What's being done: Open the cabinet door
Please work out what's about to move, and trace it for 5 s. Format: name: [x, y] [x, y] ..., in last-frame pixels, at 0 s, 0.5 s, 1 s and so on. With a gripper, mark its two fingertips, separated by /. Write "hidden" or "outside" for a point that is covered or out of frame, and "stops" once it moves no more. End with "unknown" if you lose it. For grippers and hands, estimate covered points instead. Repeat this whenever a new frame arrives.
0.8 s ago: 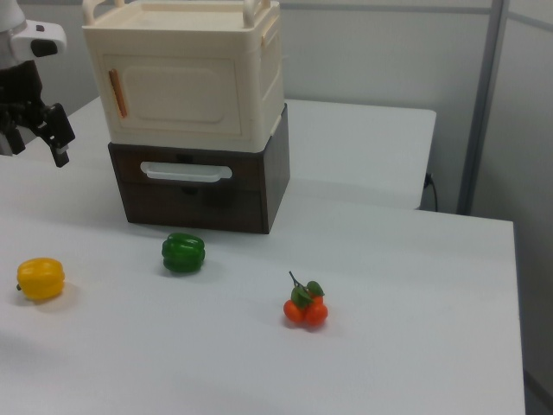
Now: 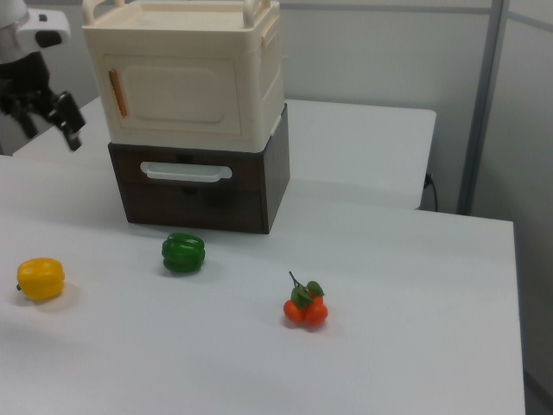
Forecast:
cream cabinet door with orange handle: [175, 95] [175, 95] [175, 95] [175, 95] [175, 95] [175, 95] [175, 96] [172, 103] [177, 113] [188, 121] [204, 126]
gripper: [75, 149]/[35, 137] [127, 111]/[92, 102] [132, 94]/[109, 88] [123, 92]/[102, 86] [122, 83]/[102, 80] [119, 84]/[114, 83] [118, 86]/[112, 85] [107, 103]/[101, 102] [113, 145]/[103, 143] [143, 174]/[104, 168] [101, 171]/[55, 161]

